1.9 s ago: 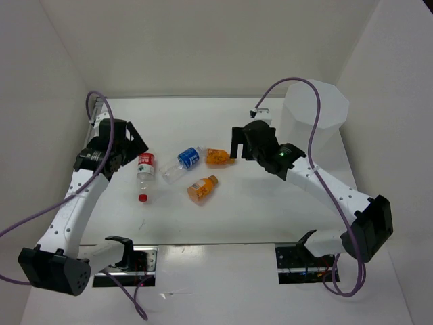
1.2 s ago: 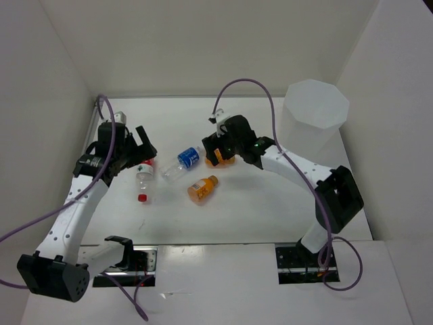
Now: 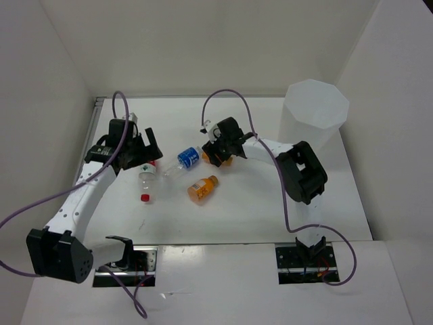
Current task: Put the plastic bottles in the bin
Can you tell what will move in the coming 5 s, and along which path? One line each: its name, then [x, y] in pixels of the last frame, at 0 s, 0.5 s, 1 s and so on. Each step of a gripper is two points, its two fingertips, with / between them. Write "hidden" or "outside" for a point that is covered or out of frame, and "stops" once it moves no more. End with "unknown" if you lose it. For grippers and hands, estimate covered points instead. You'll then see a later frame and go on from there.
orange bottle: [217, 158] [240, 100] [309, 82] [314, 98] hidden hidden hidden hidden hidden hidden hidden
clear bottle with blue label: [181, 164] [181, 164] [181, 165] [186, 167] [187, 160] [214, 100] [245, 74] [261, 66] [268, 65] [285, 61] [314, 63]
robot's left gripper: [140, 162]/[161, 154] [169, 151]/[189, 150] [173, 150]/[192, 153] [179, 161]/[198, 166] [182, 158]/[196, 162] [210, 98]/[226, 103] [257, 68]/[273, 76] [259, 64]/[275, 69] [261, 66]/[276, 71] [258, 68]/[278, 77] [171, 73]/[198, 71]
robot's right gripper: [211, 162]/[220, 152] [233, 104]/[250, 94] [302, 78]/[322, 81] [307, 94]/[324, 101] [301, 100]/[321, 108] [311, 86]/[333, 96] [292, 87]/[316, 86] [251, 109]/[267, 96] [248, 93]/[257, 89] [254, 88]/[266, 85] [301, 82]/[315, 85]

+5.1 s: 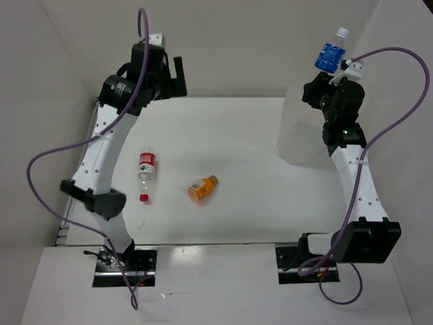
clear bottle with blue label: [326, 66] [317, 93] [309, 112] [304, 124] hidden hidden hidden hidden hidden hidden hidden
clear bottle with red label: [147, 174] [147, 174] [147, 175] [150, 173] [158, 156] [176, 123] [200, 111] [202, 112] [219, 108] [271, 94] [322, 80]
robot's left gripper: [157, 90]/[184, 87] [124, 143]/[147, 132] [134, 172]/[153, 160] [140, 183]/[158, 173] [149, 173]/[161, 168] [172, 125]/[184, 120] [198, 114]/[210, 110] [199, 116]/[211, 111] [195, 117]/[215, 111] [168, 122]/[189, 116] [142, 151]/[164, 139]
robot's right gripper: [306, 85]/[320, 88] [307, 104]/[322, 109] [303, 101]/[326, 108] [301, 98]/[323, 105] [297, 95]/[320, 101] [229, 117]/[246, 109] [192, 141]/[206, 133] [193, 131]/[204, 127] [196, 130]/[207, 127] [250, 99]/[264, 101] [309, 88]/[324, 94]

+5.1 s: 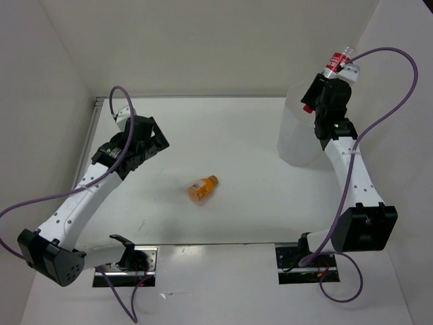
clear bottle with red label: [329, 79] [313, 107] [317, 123] [317, 123] [317, 123] [317, 123] [317, 123] [317, 123] [317, 123] [317, 124] hidden
orange bottle: [202, 188] [202, 188] [202, 188] [202, 188] [203, 189] [203, 185] [208, 177] [213, 168] [297, 105] [311, 106] hidden
robot's left gripper: [141, 152]/[162, 140] [139, 152]/[161, 140] [137, 156]/[159, 144] [129, 162]/[153, 152] [132, 166]/[155, 157] [131, 166]/[155, 158] [131, 167]/[155, 159] [132, 168]/[155, 160] [130, 168]/[153, 159] [127, 166]/[150, 157] [129, 163]/[152, 154]
robot's right gripper: [310, 90]/[326, 96] [311, 88]/[336, 98] [212, 121]/[235, 116] [192, 176]/[214, 180] [192, 186]/[213, 194] [191, 183]/[212, 191] [201, 175]/[214, 181] [206, 154]/[222, 161] [334, 70]/[350, 85] [320, 82]/[341, 96] [303, 79]/[327, 91]

